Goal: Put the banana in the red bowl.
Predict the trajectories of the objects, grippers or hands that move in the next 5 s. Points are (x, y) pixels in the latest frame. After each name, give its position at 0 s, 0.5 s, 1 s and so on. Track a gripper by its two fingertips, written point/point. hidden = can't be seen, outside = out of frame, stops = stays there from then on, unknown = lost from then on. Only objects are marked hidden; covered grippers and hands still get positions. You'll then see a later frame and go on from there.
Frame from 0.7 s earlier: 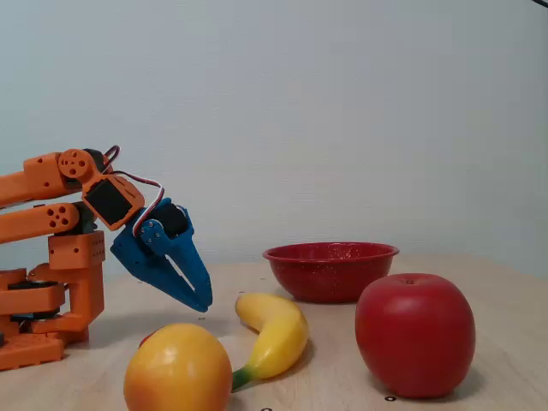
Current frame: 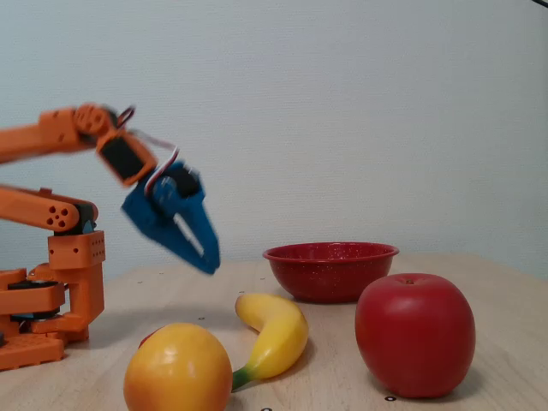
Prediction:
yellow banana: (276, 333) (276, 333) (276, 333) (276, 333) (276, 333) (270, 333) (255, 305) (286, 204) (295, 200) (305, 206) (310, 231)
red strawberry with green leaves: (164, 349) (164, 349) (164, 349) (164, 349) (164, 349) (163, 349) (160, 350) (154, 351) stops
blue gripper: (211, 274)/(218, 266) (217, 279)/(258, 263) (222, 283)/(299, 259) (217, 301)/(301, 287) (220, 321)/(306, 315) (242, 342)/(313, 336) (235, 310)/(289, 306) (272, 215)/(320, 211) (287, 214)/(322, 200) (300, 221)/(327, 201) (310, 234)/(334, 217)

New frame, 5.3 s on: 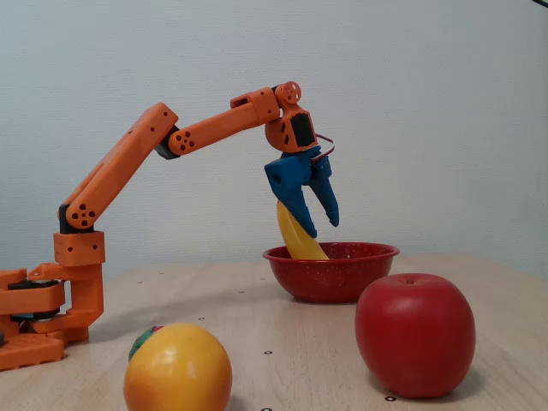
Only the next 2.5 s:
blue gripper: (314, 237)/(336, 226) (299, 206)/(313, 196) (285, 175)/(291, 166) (226, 222)/(231, 213) (217, 278)/(222, 271) (223, 305)/(228, 297)

